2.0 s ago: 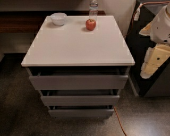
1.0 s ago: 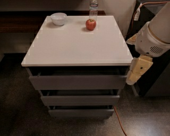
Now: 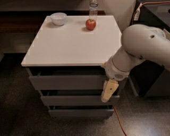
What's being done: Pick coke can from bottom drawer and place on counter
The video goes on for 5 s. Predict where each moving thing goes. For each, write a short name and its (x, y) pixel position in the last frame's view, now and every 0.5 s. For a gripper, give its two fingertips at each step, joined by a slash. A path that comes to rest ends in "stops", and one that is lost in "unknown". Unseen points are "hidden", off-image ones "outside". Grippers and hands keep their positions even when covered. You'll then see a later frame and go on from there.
robot gripper: (101, 66)/(104, 101) (92, 75)/(97, 109) (86, 83)/(92, 115) (83, 89)/(90, 119) (80, 93)/(87, 122) (77, 96)/(83, 123) (74, 97)/(80, 124) (72, 101)/(78, 128) (70, 104)/(76, 131) (70, 107)/(76, 133) (70, 108)/(77, 135)

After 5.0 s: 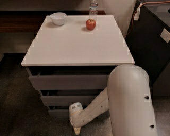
robot gripper: (70, 108)/(77, 135) (72, 109)/(79, 134) (74, 109)/(79, 134) (74, 109)/(79, 133) (74, 108)/(79, 131) (75, 107)/(78, 129) (74, 107)/(77, 126) (74, 107)/(76, 124) (74, 110)/(75, 119) (74, 111)/(75, 119) (73, 113)/(74, 119)

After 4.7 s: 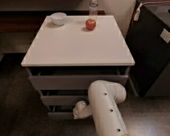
robot gripper: (74, 112)/(75, 118) (73, 113)/(74, 120) (72, 114)/(73, 121) (71, 115)/(72, 122) stops

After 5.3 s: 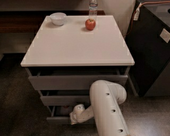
gray drawer: (81, 115) (81, 116) (81, 117) (81, 117) (81, 118) (81, 120) (81, 121) stops
red coke can: (65, 103) (65, 104) (65, 105) (65, 107) (65, 108) (64, 110) (64, 113) stops
robot gripper: (70, 115)/(72, 124) (68, 114)/(72, 133) (67, 115)/(73, 135) (67, 116)/(73, 135) (66, 119)/(72, 135) (65, 122)/(71, 135) (64, 125)/(70, 135) (63, 126)/(69, 135) (62, 125)/(69, 135) (62, 122)/(69, 135) (62, 117)/(69, 135)

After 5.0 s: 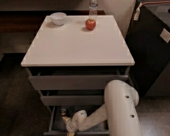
robot gripper: (62, 117)/(69, 135) (61, 116)/(69, 135) (61, 114)/(68, 135) (61, 113)/(66, 135) (63, 111)/(66, 135) (66, 109)/(66, 134) (70, 107)/(67, 131) (71, 107)/(67, 130) (73, 106)/(67, 127) (72, 106)/(66, 125) (69, 106)/(63, 125)

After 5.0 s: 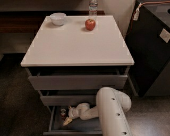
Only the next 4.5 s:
red coke can: (64, 114) (64, 114) (63, 114) (62, 114) (60, 117) (59, 118) (58, 119) stops
robot gripper: (69, 106)/(63, 125) (67, 107)/(62, 124) (64, 109)/(61, 119) (62, 109)/(59, 119) (60, 111)/(58, 122) (59, 112)/(57, 124) (58, 113)/(57, 124) stops

